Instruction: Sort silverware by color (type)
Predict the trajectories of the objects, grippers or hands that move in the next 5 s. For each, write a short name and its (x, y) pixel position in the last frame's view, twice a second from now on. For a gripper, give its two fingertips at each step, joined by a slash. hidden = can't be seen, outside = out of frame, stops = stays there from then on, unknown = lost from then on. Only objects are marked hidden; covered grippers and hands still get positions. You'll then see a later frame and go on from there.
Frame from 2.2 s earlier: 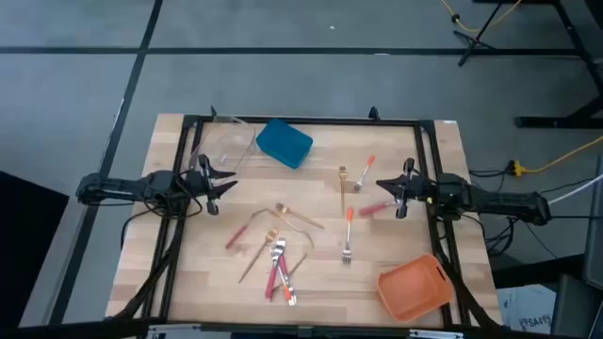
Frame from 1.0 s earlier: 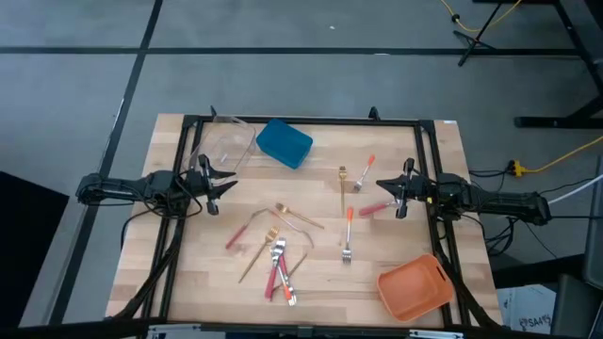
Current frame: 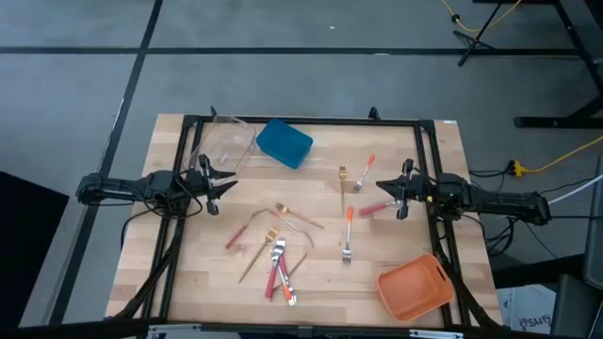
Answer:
robot's right gripper: (376, 184)/(376, 184) (377, 188)/(377, 188) (385, 184)/(384, 177) (388, 183)/(386, 171) (375, 190)/(375, 178) (371, 205)/(372, 194) (378, 210)/(378, 199) (381, 213)/(380, 202) (381, 212)/(381, 203) (381, 212)/(380, 207) (381, 210)/(381, 208)

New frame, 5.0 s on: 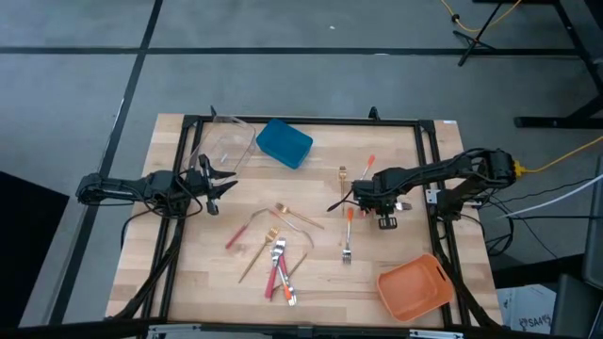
pink-handled fork: (384, 209) (373, 220) (361, 230) (376, 263) (398, 279) (410, 279) (409, 280) (409, 281) stops
robot's right gripper: (381, 210)/(381, 208) (373, 206)/(372, 205) (355, 225)/(355, 224) (375, 268)/(374, 267) (400, 278)/(400, 277) (406, 278)/(407, 276) (412, 280)/(412, 279) (410, 287)/(410, 284) (411, 288)/(410, 282) (411, 288)/(410, 282) (415, 291)/(414, 285)

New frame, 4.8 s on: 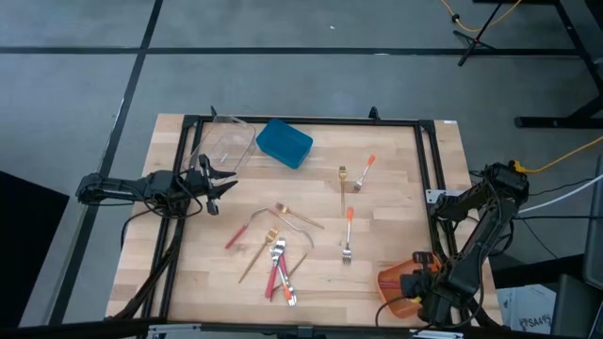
robot's right gripper: (416, 291)/(415, 285) (412, 285)/(411, 279) (387, 249)/(386, 243) (371, 200)/(369, 195) (363, 166)/(361, 161) (369, 168)/(367, 164) (366, 173)/(364, 170) (362, 174)/(360, 170) (364, 176)/(362, 172) (366, 180)/(364, 177) (365, 179)/(365, 179)

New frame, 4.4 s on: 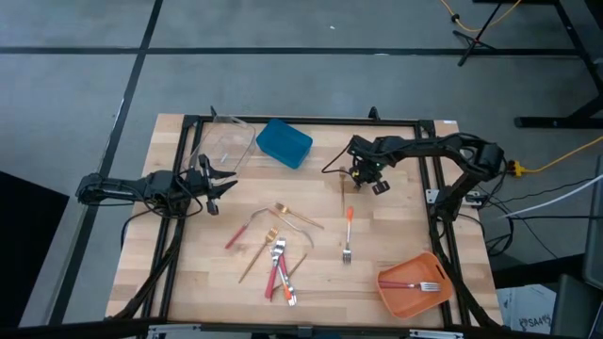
small orange-handled fork: (367, 174) (365, 172) (364, 170) (348, 154) (323, 137) (306, 134) (299, 137) (301, 144) (301, 145) (299, 146) (295, 148)
robot's right gripper: (366, 180)/(364, 177) (365, 179)/(365, 179) (363, 174)/(363, 174) (350, 162)/(350, 162) (308, 129)/(308, 129) (293, 126)/(293, 126) (291, 137)/(291, 137) (297, 144)/(297, 144) stops

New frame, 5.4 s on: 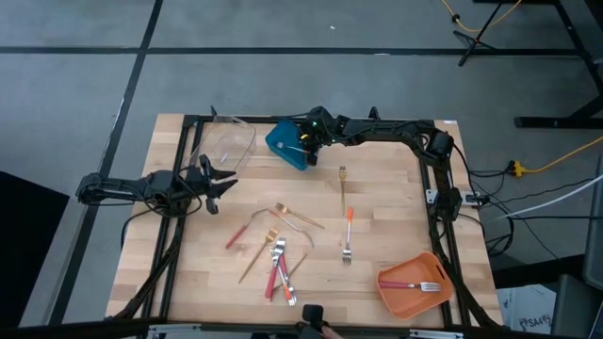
robot's left gripper: (236, 174)/(238, 180) (235, 171)/(236, 176) (240, 170)/(241, 176) (254, 170)/(256, 176) (277, 173)/(279, 180) (284, 179)/(286, 185) (285, 180)/(287, 187) (276, 196)/(278, 201) (266, 227)/(267, 231) (240, 241)/(244, 244) (245, 227)/(250, 230)
robot's right gripper: (298, 144)/(299, 140) (301, 132)/(302, 128) (329, 132)/(330, 126) (350, 151)/(351, 146) (355, 165)/(356, 160) (348, 169)/(351, 166) (347, 174)/(351, 172) (345, 179)/(348, 177) stops

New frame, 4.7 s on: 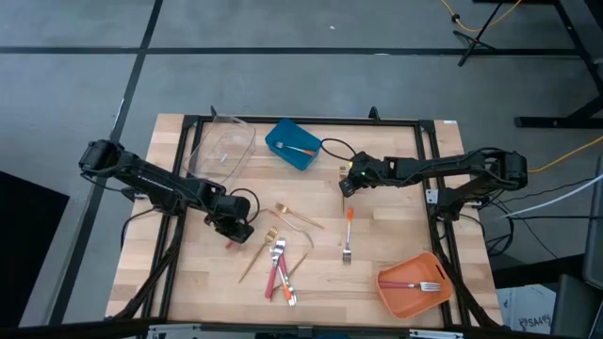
pink-handled fork: (244, 228) (244, 228) (244, 228) (244, 228) (244, 228) (244, 226) (247, 224) (256, 221) (278, 211) (296, 198) (315, 190)
robot's left gripper: (237, 239)/(242, 242) (249, 216)/(253, 219) (245, 220)/(249, 223) (242, 225)/(246, 229) (244, 221)/(248, 225) (245, 222)/(249, 226) (246, 223)/(247, 225) (260, 221)/(261, 223) (287, 210)/(288, 212) (301, 196)/(302, 197) (322, 186)/(322, 188)
robot's right gripper: (345, 179)/(348, 177) (345, 179)/(348, 177) (345, 179)/(348, 177) (345, 179)/(348, 177) (345, 179)/(348, 177) (345, 179)/(349, 177) (345, 179)/(349, 177) (335, 181)/(338, 177) (334, 174)/(335, 170) (342, 178)/(342, 174) (354, 191)/(353, 187)

